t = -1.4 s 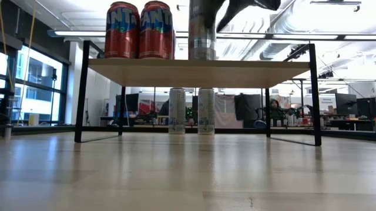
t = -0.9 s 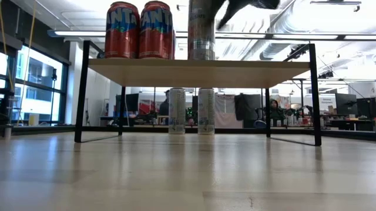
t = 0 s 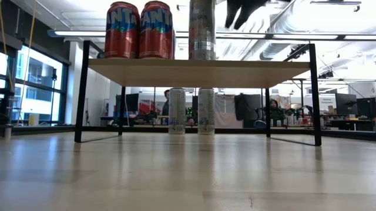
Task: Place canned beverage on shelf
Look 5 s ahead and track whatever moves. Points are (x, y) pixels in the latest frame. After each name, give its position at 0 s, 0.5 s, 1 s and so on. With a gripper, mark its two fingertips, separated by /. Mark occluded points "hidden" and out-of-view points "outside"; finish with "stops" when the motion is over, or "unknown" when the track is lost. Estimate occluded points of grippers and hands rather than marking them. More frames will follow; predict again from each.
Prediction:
robot's right gripper: (229, 27)/(235, 29) outside outside outside outside/(190, 8) outside/(186, 2) outside/(218, 2) (222, 26)/(226, 27) (208, 19)/(213, 26) (207, 24)/(213, 28) (212, 8)/(219, 14)

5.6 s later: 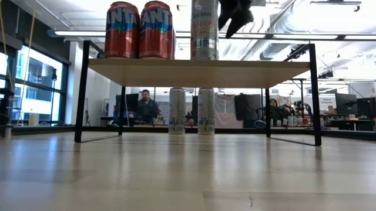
robot's right gripper: (218, 29)/(227, 37) (215, 22)/(223, 33) (222, 20)/(222, 29) (212, 21)/(210, 31) (207, 27)/(208, 36) (205, 23)/(207, 33) (200, 22)/(204, 31) (212, 1)/(216, 14) outside/(235, 7) outside outside/(227, 5)

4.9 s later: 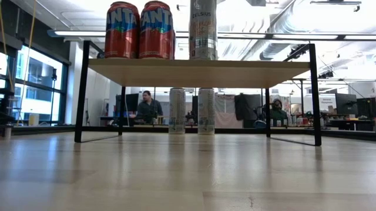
robot's left gripper: outside outside outside (166, 7)/(167, 7) (157, 20)/(157, 20) (156, 22)/(156, 22) (155, 25)/(155, 25) (160, 22)/(160, 22) stops
robot's right gripper: outside (216, 31)/(223, 39) (210, 70)/(212, 76) (203, 75)/(209, 79) (202, 76)/(207, 80) (204, 85)/(208, 88) (202, 84)/(201, 87) (204, 86)/(200, 88) (205, 93)/(201, 95) (206, 94)/(202, 96) (206, 98)/(203, 100)

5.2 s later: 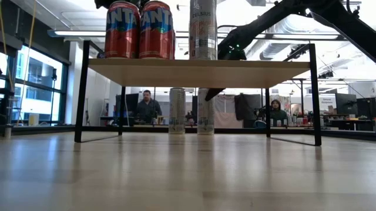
silver Celsius can: (206, 111) (205, 99) (214, 67) (230, 40) (247, 32) (248, 36) (242, 39) stops
robot's left gripper: (160, 22)/(160, 22) (160, 22)/(160, 22) outside outside outside outside outside stops
robot's right gripper: (205, 98)/(201, 99) (205, 88)/(201, 89) (216, 57)/(212, 59) (235, 26)/(228, 30) (253, 14)/(240, 24) (245, 18)/(233, 26) (245, 27)/(233, 34) (246, 26)/(233, 34) (245, 25)/(231, 34) (249, 26)/(235, 34) (252, 31)/(241, 38)

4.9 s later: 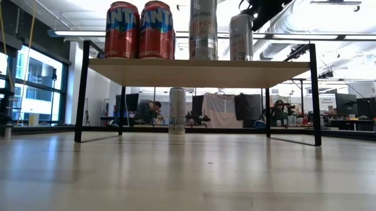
silver Celsius can: (241, 40) (239, 41) (238, 41) (238, 41) (238, 41) (238, 41) (238, 41) (237, 41) (236, 40) (240, 33) (244, 37)
robot's right gripper: (252, 31)/(241, 38) (253, 33)/(243, 40) (254, 32)/(247, 35) (256, 11)/(264, 23) (239, 5)/(254, 19) (231, 23)/(250, 33) (226, 26)/(242, 35) (228, 28)/(240, 34) (230, 26)/(236, 32) (238, 11)/(239, 20) (245, 15)/(240, 26)

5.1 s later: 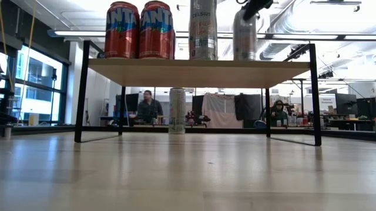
robot's right gripper: (244, 18)/(239, 29) (241, 22)/(237, 31) (242, 23)/(238, 32) (242, 22)/(237, 32) (241, 24)/(235, 35) (241, 24)/(234, 34) (241, 23)/(234, 34) (241, 24)/(235, 35) (241, 24)/(235, 35) (244, 27)/(239, 37) (245, 22)/(239, 35)

